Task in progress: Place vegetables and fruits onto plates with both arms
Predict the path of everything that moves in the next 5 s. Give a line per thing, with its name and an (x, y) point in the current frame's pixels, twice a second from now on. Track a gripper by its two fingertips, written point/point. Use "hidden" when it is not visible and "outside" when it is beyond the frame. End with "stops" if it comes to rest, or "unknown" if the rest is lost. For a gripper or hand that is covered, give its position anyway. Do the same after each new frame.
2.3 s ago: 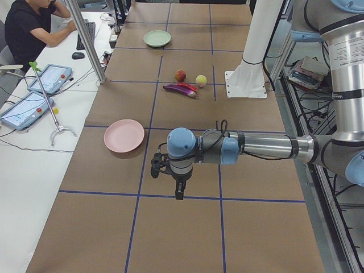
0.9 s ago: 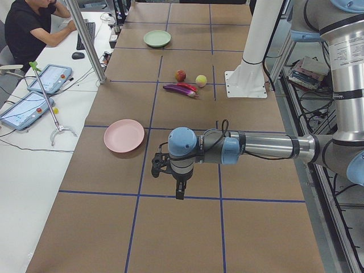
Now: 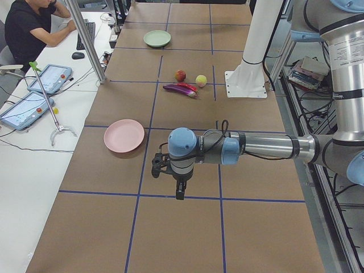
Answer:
red apple: (180, 76) (180, 76) (180, 76) (180, 76) (180, 76) (180, 76) (180, 75) (171, 54) (163, 38) (161, 35) (159, 33)
robot's left gripper: (181, 196)/(184, 175) (181, 195)/(184, 174) (180, 193)/(183, 173) (180, 192)/(183, 172) (180, 192)/(183, 172) (180, 193)/(183, 172) (180, 192)/(183, 172) (175, 168)/(182, 150) (170, 129)/(177, 114) (176, 99)/(182, 87) (184, 93)/(190, 84)
robot's right gripper: (192, 4)/(190, 0) (186, 16)/(185, 13) (183, 37)/(183, 33) (178, 64)/(183, 60) (176, 74)/(183, 70) (176, 78)/(183, 74) (176, 78)/(182, 74) (168, 57)/(173, 53) (157, 37)/(161, 32) (154, 33)/(157, 28) (155, 34)/(158, 29)

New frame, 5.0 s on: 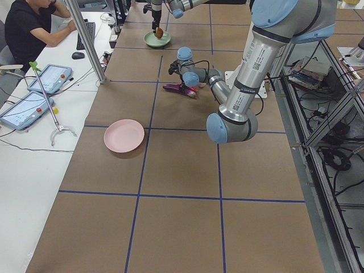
purple eggplant: (180, 90) (180, 90) (180, 90) (180, 90) (180, 90) (179, 91) (167, 93) (143, 107) (128, 124) (121, 138) (122, 139)
robot's left gripper: (184, 93)/(190, 83) (185, 93)/(190, 86) (181, 93)/(185, 87) (181, 93)/(186, 87) (181, 93)/(186, 87) (181, 96)/(185, 90) (173, 94)/(176, 91) (146, 110)/(147, 107) (127, 136)/(129, 132) (125, 142)/(127, 139) (124, 144)/(128, 136)
robot's right gripper: (155, 34)/(158, 28) (156, 34)/(159, 29) (157, 34)/(160, 28) (157, 34)/(160, 28) (157, 34)/(161, 29) (157, 33)/(161, 28) (162, 40)/(167, 36) (183, 59)/(188, 56) (198, 74)/(203, 69) (197, 82)/(203, 76) (197, 85)/(202, 79)

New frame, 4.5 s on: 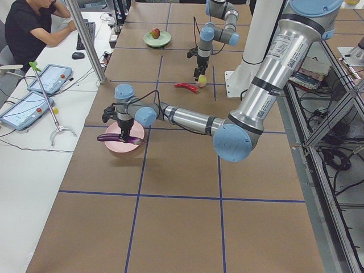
yellow peach: (201, 81) (198, 76) (194, 70) (183, 60) (171, 49) (159, 38) stops
red chili pepper: (187, 86) (187, 86) (187, 86) (187, 86) (187, 86) (187, 86) (178, 88) (169, 89) (157, 97) (138, 117) (126, 130)
robot's left gripper: (125, 143)/(127, 139) (124, 144)/(128, 135) (126, 131)/(132, 120) (158, 99)/(163, 88) (181, 86)/(187, 77) (186, 89)/(193, 81) (188, 91)/(192, 86) (187, 89)/(189, 87) (157, 101)/(157, 98) (134, 125)/(135, 122) (127, 129)/(130, 122)
robot's right gripper: (197, 82)/(203, 76) (197, 85)/(202, 79) (189, 74)/(194, 70) (170, 49)/(172, 45) (158, 39)/(159, 34) (156, 38)/(157, 33) (155, 38)/(157, 31) (156, 37)/(158, 31) (161, 32)/(164, 28) (165, 29)/(169, 25) (167, 29)/(171, 25)

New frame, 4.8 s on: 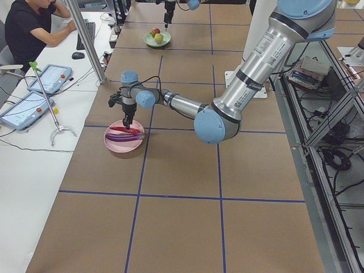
robot's left gripper: (129, 129)/(131, 125) (129, 127)/(134, 116) (129, 139)/(137, 127) (133, 166)/(142, 151) (145, 178)/(152, 159) (163, 187)/(167, 167) (172, 192)/(176, 172) (178, 198)/(182, 177) (179, 200)/(183, 180) stops
robot's right gripper: (166, 29)/(170, 25) (170, 27)/(174, 23) (175, 22)/(178, 18) (179, 10)/(180, 5) (187, 5)/outside (190, 5)/(189, 0) stops

